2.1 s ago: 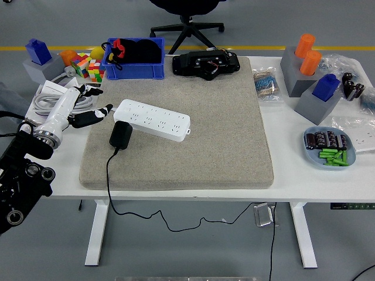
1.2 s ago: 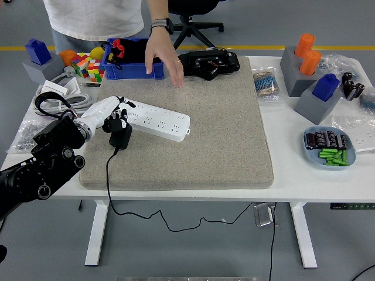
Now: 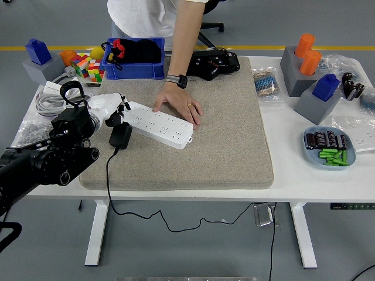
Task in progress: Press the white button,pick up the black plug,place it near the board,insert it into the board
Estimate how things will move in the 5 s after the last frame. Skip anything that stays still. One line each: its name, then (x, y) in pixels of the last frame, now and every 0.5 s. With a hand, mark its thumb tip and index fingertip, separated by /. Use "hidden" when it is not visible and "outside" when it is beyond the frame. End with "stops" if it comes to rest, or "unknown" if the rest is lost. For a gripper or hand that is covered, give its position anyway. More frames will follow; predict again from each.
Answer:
white and black robot hand: (122, 107)/(129, 109) (124, 108)/(132, 111) (127, 100)/(135, 103) (128, 86)/(137, 88) (131, 115)/(128, 90) (137, 143)/(120, 111) (131, 144)/(121, 112) (127, 143)/(123, 115) (126, 143)/(122, 121) (128, 142)/(124, 120) (133, 137)/(128, 115)
human hand on the left: outside (90, 1)/(84, 2) (92, 1)/(87, 3) (93, 1)/(87, 4) (90, 6)/(91, 11) (87, 26)/(92, 32) (96, 54)/(79, 52) stops

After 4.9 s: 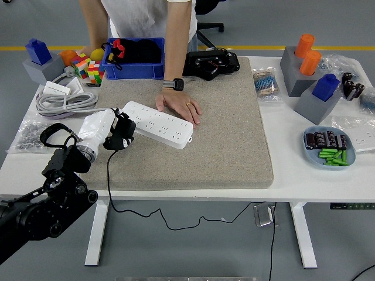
black plug: (124, 132) (127, 123) (133, 121) (134, 121) (132, 120) (130, 122) (132, 123) stops
white and black robot hand: (132, 139)/(128, 117) (135, 130)/(131, 108) (141, 128)/(138, 107) (143, 128)/(140, 107) (141, 127)/(138, 106) (139, 129)/(136, 107) (141, 131)/(140, 102) (147, 132)/(143, 95) (159, 127)/(148, 89) (152, 138)/(137, 104) (146, 140)/(127, 110)
human hand with watch on the right: (161, 111)/(195, 127) (161, 111)/(195, 127) (160, 111)/(195, 127) (160, 111)/(194, 126) (160, 111)/(190, 124) stops

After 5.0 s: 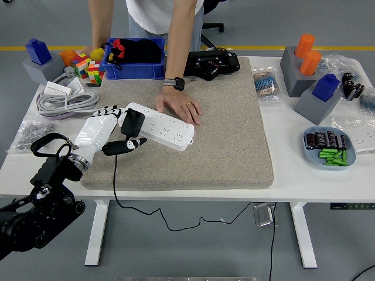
white and black robot hand: (146, 140)/(127, 110) (147, 140)/(128, 111) (151, 142)/(133, 112) (155, 144)/(139, 114) (157, 140)/(142, 111) (158, 138)/(143, 110) (156, 136)/(142, 109) (145, 116)/(130, 91) (106, 98)/(85, 76) (77, 86)/(52, 66) (63, 75)/(36, 56)
human hand with watch on the right: (161, 112)/(189, 124) (161, 112)/(189, 124) (161, 112)/(189, 124) (161, 112)/(189, 124) (161, 112)/(189, 124) (161, 112)/(189, 124) (160, 112)/(189, 124) (158, 95)/(183, 107) (146, 30)/(159, 37) outside outside
human hand on the left: (96, 54)/(79, 53) (96, 54)/(79, 53) (96, 54)/(79, 53) (96, 54)/(79, 53) (96, 54)/(79, 53) (96, 54)/(79, 53) (96, 54)/(78, 53) (85, 47)/(72, 47) (40, 19)/(49, 27) outside outside

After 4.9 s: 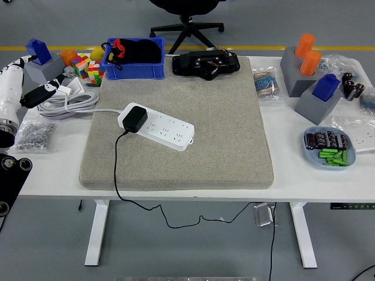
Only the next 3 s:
white and black robot hand: (64, 76)/(37, 57) (58, 73)/(30, 53) (53, 76)/(26, 56) (52, 76)/(25, 57) (53, 75)/(26, 55) (57, 73)/(31, 53) (60, 73)/(34, 53)

